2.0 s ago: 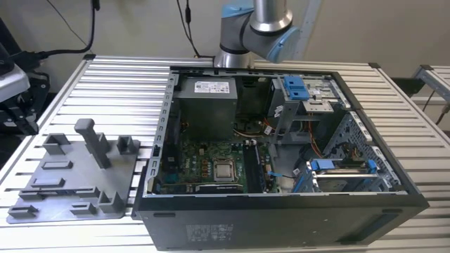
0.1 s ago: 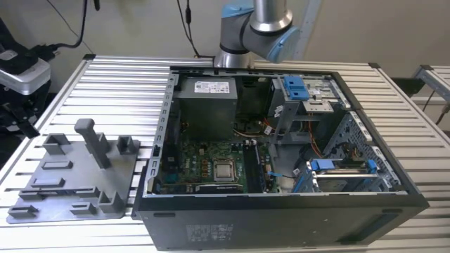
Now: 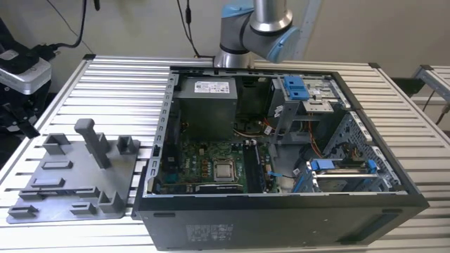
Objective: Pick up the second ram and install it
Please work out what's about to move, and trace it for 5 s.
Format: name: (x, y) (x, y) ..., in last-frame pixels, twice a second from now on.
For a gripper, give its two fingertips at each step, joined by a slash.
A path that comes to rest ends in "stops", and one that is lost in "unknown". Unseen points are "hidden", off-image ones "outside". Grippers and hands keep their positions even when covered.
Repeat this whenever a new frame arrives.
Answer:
gripper: (34, 137)/(34, 137) (35, 138)/(34, 139) (35, 140)/(35, 140) (36, 142)/(36, 142) (37, 143)/(36, 144) (37, 145)/(37, 145) (39, 146)/(38, 147) (39, 148)/(39, 148) (39, 148)/(39, 148) (42, 144)/(36, 152) (45, 141)/(32, 156)

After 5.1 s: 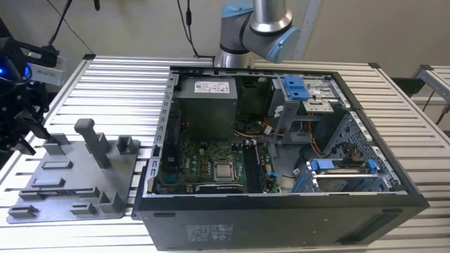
gripper: (45, 141)/(32, 156) (47, 143)/(35, 158) (48, 145)/(37, 160) (48, 147)/(37, 162) (49, 150)/(39, 165) (51, 153)/(41, 168) (52, 155)/(43, 170) (53, 157)/(45, 172) (52, 159)/(45, 174) (54, 162)/(47, 176) (55, 165)/(48, 179)

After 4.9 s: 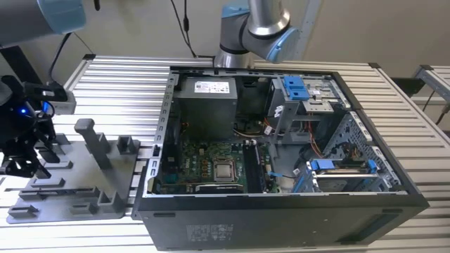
gripper: (55, 164)/(48, 179) (56, 168)/(49, 182) (56, 172)/(49, 187) (57, 175)/(51, 190) (59, 178)/(53, 193) (60, 181)/(54, 195) (61, 182)/(56, 197) (62, 183)/(57, 198) (63, 185)/(58, 199) stops

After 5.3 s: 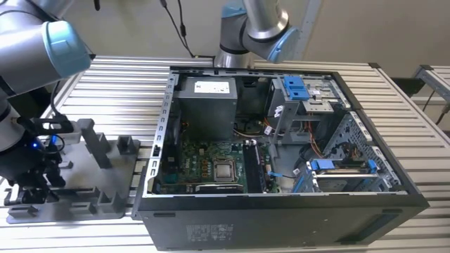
black RAM stick: (59, 193) (59, 192) (59, 192) (59, 192) (59, 192) (59, 192) (59, 192) (58, 193) (55, 188) (51, 183) (48, 180)
gripper: (62, 188)/(57, 202) (62, 188)/(57, 203) (62, 189)/(57, 203) (62, 189)/(57, 203) (60, 194)/(59, 199) (60, 195)/(59, 197) (60, 196)/(59, 198) (59, 196)/(59, 198) (55, 192)/(55, 194) (50, 186)/(49, 188) (44, 181)/(43, 183)

